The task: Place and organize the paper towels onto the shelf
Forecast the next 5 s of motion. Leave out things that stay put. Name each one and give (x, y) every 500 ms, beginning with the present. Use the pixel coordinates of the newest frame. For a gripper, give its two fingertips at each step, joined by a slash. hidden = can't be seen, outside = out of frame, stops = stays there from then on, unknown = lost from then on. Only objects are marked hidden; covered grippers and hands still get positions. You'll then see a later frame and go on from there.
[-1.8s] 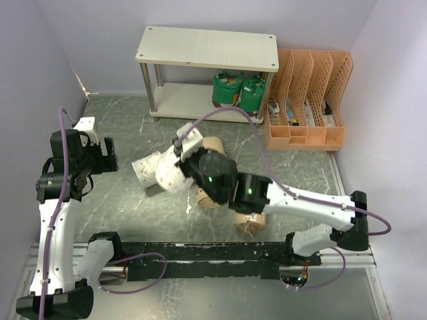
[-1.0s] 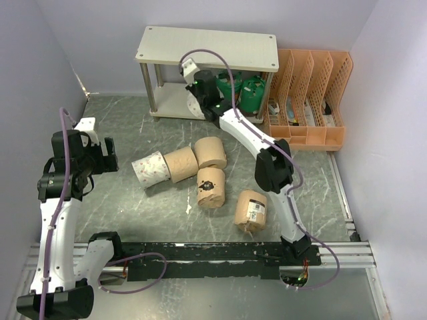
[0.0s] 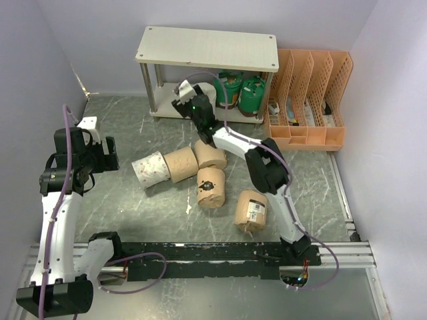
white patterned paper roll: (151, 169) (151, 169) (151, 169) (150, 170) (146, 176) (145, 178) (142, 179) (144, 182) (158, 135) (178, 92) (184, 94)
plain tan paper roll: (181, 164) (181, 164) (181, 164) (181, 164) (181, 164) (181, 164) (181, 164) (181, 164) (181, 150) stops
robot's right gripper: (180, 102)/(193, 93) (166, 143)/(187, 131) (146, 152)/(164, 141) (147, 163)/(162, 153) (142, 169)/(151, 161) (142, 171)/(150, 163) (143, 171)/(147, 167) (147, 172)/(148, 171) (160, 128)/(162, 125) (167, 93)/(170, 91) (175, 95)/(178, 92)

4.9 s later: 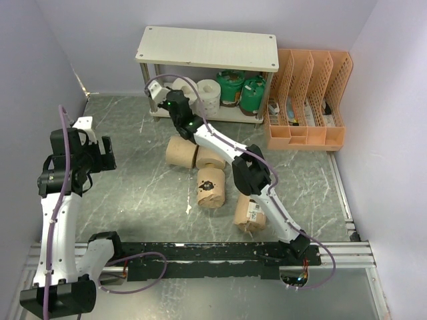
brown paper-wrapped roll: (211, 188) (211, 188) (211, 188) (211, 188) (211, 188) (211, 187) (211, 185) (198, 180) (202, 139) (218, 66) (257, 22)
robot's left gripper: (89, 160)/(114, 158) (86, 163)/(111, 158) (87, 161)/(112, 158) (108, 165)/(129, 166) (113, 165)/(133, 168) stops
robot's right gripper: (175, 95)/(177, 93) (169, 103)/(182, 90) (182, 124)/(206, 116) (209, 164)/(232, 161) (200, 179)/(220, 172) (196, 204)/(217, 189) (219, 197)/(228, 191) (211, 187)/(211, 187) (209, 136)/(210, 136) (228, 59)/(229, 59) (265, 17)/(265, 17)

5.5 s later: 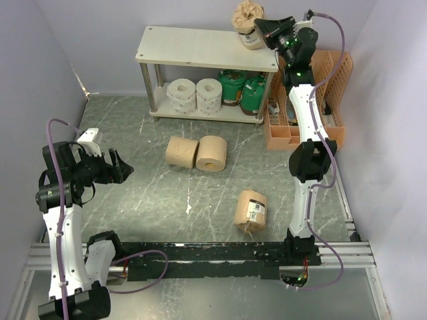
brown paper-wrapped roll: (250, 25) (256, 30) (262, 33) (266, 35) stops
plain tan paper roll: (211, 153) (211, 153) (211, 153) (211, 153) (211, 153) (211, 153) (211, 152) (210, 153) (217, 161) stops
robot's right gripper: (256, 21)/(256, 21) (266, 11)/(272, 28) (230, 52)/(251, 58) (209, 159)/(231, 152) (212, 163)/(233, 152) (215, 161)/(220, 158) (213, 156)/(214, 156) (211, 139)/(212, 139) (223, 150)/(223, 150) (216, 151)/(224, 151) (217, 150)/(218, 150)

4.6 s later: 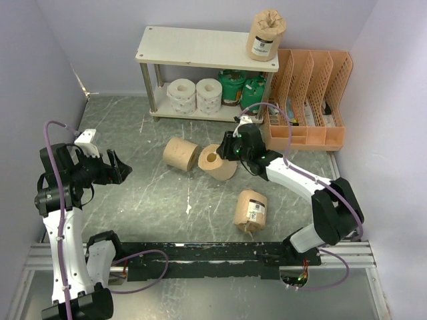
plain tan paper roll: (218, 162) (215, 161) (208, 151) (194, 103) (198, 45) (200, 43) (191, 42) stops
robot's right gripper: (217, 151)/(223, 151) (217, 150)/(218, 150) (216, 137)/(217, 137) (206, 91)/(206, 91) (215, 32)/(215, 33) (216, 30)/(216, 30) (205, 24)/(207, 27) (194, 34)/(211, 44) (199, 144)/(221, 147) (192, 160)/(213, 163) (196, 158)/(220, 161)

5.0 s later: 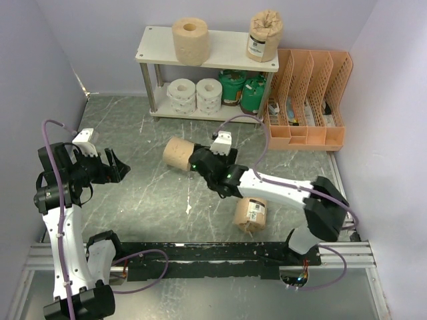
brown paper-wrapped roll: (251, 211) hidden hidden (246, 202) (222, 188) (212, 114) (218, 43) (223, 32) (231, 34) stops
robot's right gripper: (197, 159)/(222, 162) (233, 217)/(259, 210) (249, 227)/(272, 217) (248, 218)/(250, 217) (228, 200)/(229, 200) (211, 136)/(212, 136) (218, 41)/(218, 43) (220, 45)/(220, 47) (228, 14)/(231, 40) (200, 139)/(220, 147) (192, 150)/(210, 156)

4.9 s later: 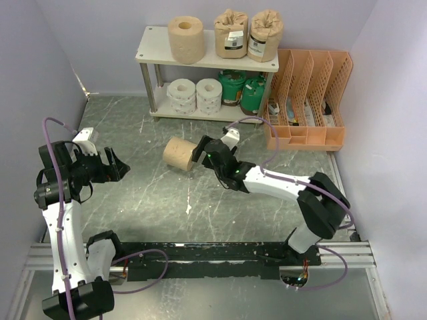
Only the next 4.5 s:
plain tan paper roll: (186, 40) (186, 40) (186, 40) (186, 40) (186, 40) (187, 40) (191, 36) (191, 35) (194, 33) (194, 33)
plain tan paper roll: (181, 154) (181, 154) (179, 152) (156, 99) (151, 81) (162, 42) (165, 37) (165, 38) (165, 39) (160, 40)
robot's right gripper: (194, 151)/(213, 157) (185, 151)/(199, 156) (188, 148)/(189, 148) (157, 95)/(158, 94) (141, 92)/(142, 91) (154, 51)/(155, 50) (160, 46)/(160, 45) (157, 44)/(160, 41) (163, 34)/(169, 30) (153, 47)/(177, 32)

